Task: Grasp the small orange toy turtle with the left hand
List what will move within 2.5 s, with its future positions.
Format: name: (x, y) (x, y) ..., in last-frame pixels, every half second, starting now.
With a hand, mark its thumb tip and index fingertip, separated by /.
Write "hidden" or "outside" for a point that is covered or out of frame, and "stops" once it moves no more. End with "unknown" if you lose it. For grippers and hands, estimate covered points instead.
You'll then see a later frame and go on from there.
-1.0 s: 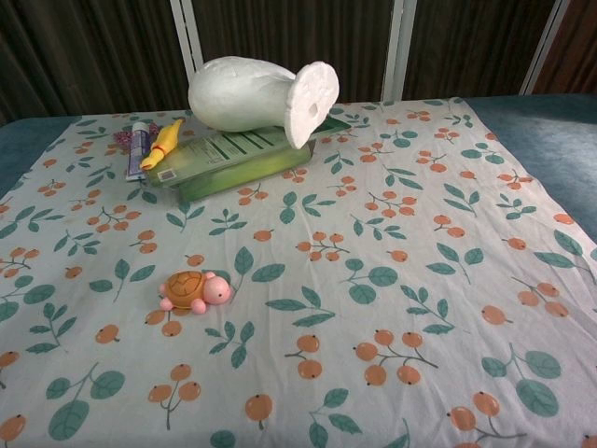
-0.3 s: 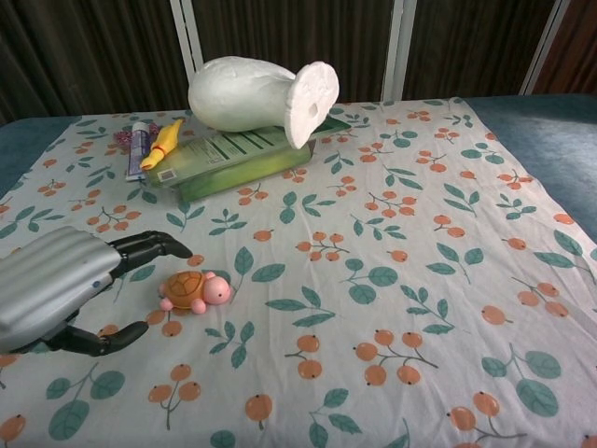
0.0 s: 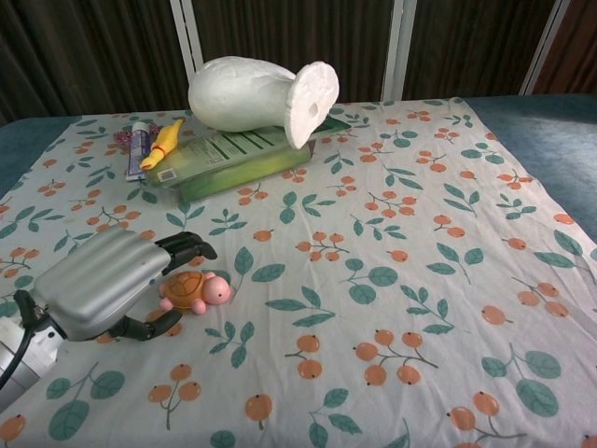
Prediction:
orange and pink toy turtle: (194, 291) (184, 282) (193, 278) (198, 284) (202, 282) (203, 288)
silver and black robot hand: (180, 315)/(215, 257) (179, 297)/(187, 267) (182, 293)/(213, 233) (176, 298)/(209, 243) (184, 288)/(191, 266) (183, 294)/(195, 271)

